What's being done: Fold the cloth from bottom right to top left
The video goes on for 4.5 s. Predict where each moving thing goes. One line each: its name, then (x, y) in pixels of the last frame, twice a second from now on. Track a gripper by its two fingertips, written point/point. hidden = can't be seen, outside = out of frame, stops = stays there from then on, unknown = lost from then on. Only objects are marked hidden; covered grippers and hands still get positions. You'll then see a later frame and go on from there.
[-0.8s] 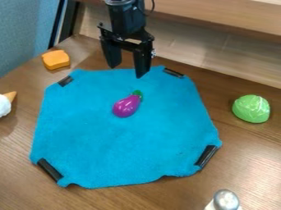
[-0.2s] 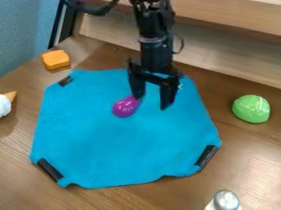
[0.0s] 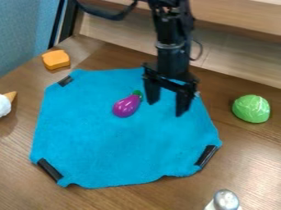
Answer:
blue cloth: (122, 127) (122, 127) (122, 127) (122, 126) (120, 128) (111, 123) (105, 120) (101, 118) (98, 117) (93, 116)
black robot gripper: (152, 103)/(179, 116) (165, 121)/(190, 134) (178, 139)/(201, 152) (189, 152)/(207, 164) (191, 155)/(199, 161) (173, 132)/(179, 135) (144, 110)/(149, 113) (115, 93)/(119, 96) (92, 85)/(97, 88) (81, 88)/(86, 91)

